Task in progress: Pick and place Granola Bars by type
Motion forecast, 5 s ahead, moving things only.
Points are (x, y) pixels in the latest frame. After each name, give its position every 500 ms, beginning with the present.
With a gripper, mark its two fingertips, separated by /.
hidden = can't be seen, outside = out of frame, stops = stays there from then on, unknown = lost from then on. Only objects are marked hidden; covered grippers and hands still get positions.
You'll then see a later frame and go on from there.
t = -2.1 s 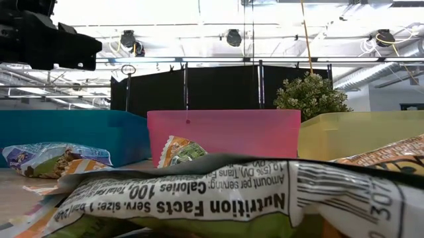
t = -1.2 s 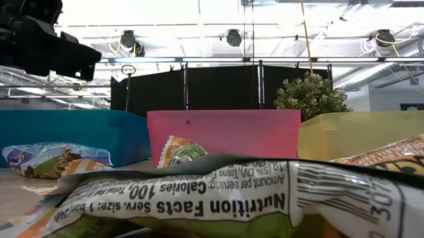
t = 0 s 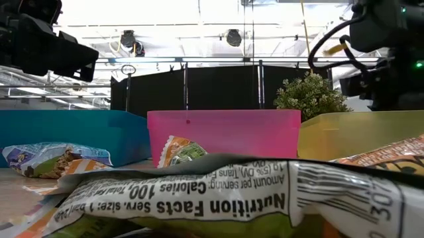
orange granola bar: (225, 202) (225, 202) (225, 202) (225, 202) (225, 202) (225, 180) (221, 92) (217, 91) (222, 136) (224, 149) (224, 152)
robot's left gripper: (95, 52)/(90, 50) (96, 53)/(90, 50) outside (127, 36)/outside (190, 162)/(50, 220) outside (110, 51)/(92, 39) (207, 56)/(207, 55) (210, 139)/(210, 139) (205, 82)/(204, 77) (126, 59)/(124, 58)
robot's right gripper: (391, 155)/(389, 154) (364, 139)/(358, 132) (307, 66)/(307, 66) (302, 60)/(302, 60) (303, 61)/(303, 61) (303, 60)/(303, 60) (303, 59)/(302, 59) (302, 59)/(302, 59) (303, 58)/(303, 58) (304, 57)/(304, 57) (306, 63)/(306, 63)

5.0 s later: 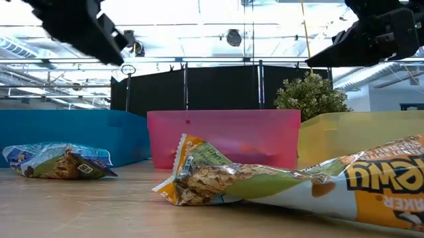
blue granola bar: (58, 161) (58, 161) (58, 161) (53, 159) (41, 155) hidden hidden hidden hidden hidden hidden
blue plastic bin: (70, 138) (70, 138) (70, 138) (71, 134) (73, 128) (67, 138) stops
robot's left gripper: (126, 59)/(124, 58) (74, 92)/(55, 86) (90, 112)/(33, 102) (105, 161)/(61, 175) (71, 162)/(55, 162) (108, 90)/(104, 90) (105, 129)/(103, 130) (122, 121)/(110, 127) (110, 53)/(109, 53) (116, 59)/(116, 59) (118, 56)/(118, 56)
robot's right gripper: (306, 63)/(306, 63) (306, 64)/(306, 64) (306, 65)/(306, 65) (306, 65)/(306, 65) (306, 65)/(306, 65) (306, 65)/(306, 65) (306, 64)/(306, 64) (307, 63)/(307, 63) (310, 68)/(310, 68) (299, 42)/(299, 42) outside

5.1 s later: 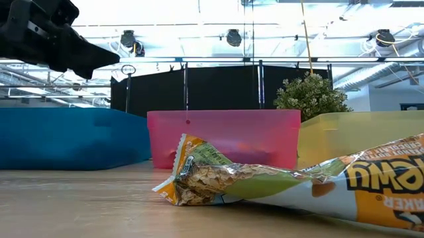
teal and red granola bar: hidden hidden hidden hidden (407, 3) (365, 48) hidden hidden hidden hidden hidden
robot's left gripper: (118, 56)/(118, 55) (117, 57)/(116, 57) (109, 54)/(106, 52) (105, 52)/(102, 49) (105, 52)/(102, 49) (105, 52)/(102, 49) (105, 53)/(101, 50) (104, 56)/(101, 53) (105, 56)/(101, 54) (106, 50)/(103, 47) (134, 26)/(131, 22)
robot's right gripper: outside outside outside outside outside (382, 57)/(380, 57) (374, 140)/(373, 140) (374, 149)/(371, 148) (339, 47)/(335, 53) outside (364, 12)/(364, 12)

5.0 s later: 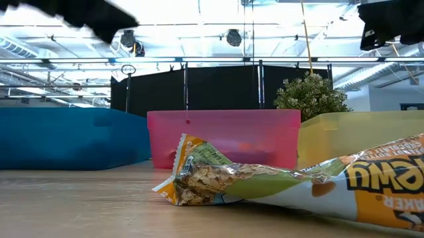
orange granola bar: (311, 184) (311, 184) (311, 184) (317, 181) (280, 170) (244, 158) (215, 149) stops
robot's left gripper: (134, 26)/(131, 22) (201, 34)/(193, 27) (286, 101)/(253, 76) (272, 186)/(236, 211) (254, 178)/(252, 179) (227, 68)/(226, 68) (204, 137)/(203, 138) (216, 83)/(212, 79) outside (114, 35)/(113, 35) (107, 49)/(107, 49)
robot's right gripper: (364, 12)/(364, 12) (358, 27)/(358, 27) (358, 31)/(358, 31) (358, 32)/(358, 32) (358, 34)/(358, 34) (358, 33)/(358, 33) (358, 35)/(358, 35) (359, 35)/(359, 35) (359, 39)/(359, 39) (354, 34)/(354, 34) (343, 42)/(343, 42)

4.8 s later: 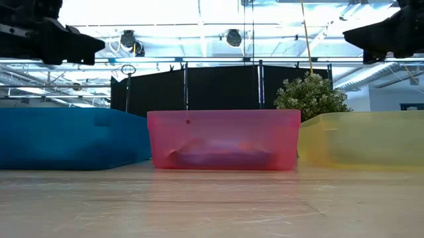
robot's left gripper: (103, 43)/(103, 43) (114, 57)/(114, 57) (113, 63)/(113, 63) (118, 65)/(118, 65) (117, 64)/(117, 64) (109, 60)/(109, 60) (94, 65)/(94, 65) (94, 61)/(94, 61) stops
robot's right gripper: (348, 37)/(348, 37) (337, 47)/(337, 47) (341, 54)/(341, 54) (328, 75)/(328, 75) (328, 70)/(328, 70) (330, 61)/(330, 61) (331, 61)/(331, 61) (330, 72)/(330, 72) (329, 69)/(329, 69) stops

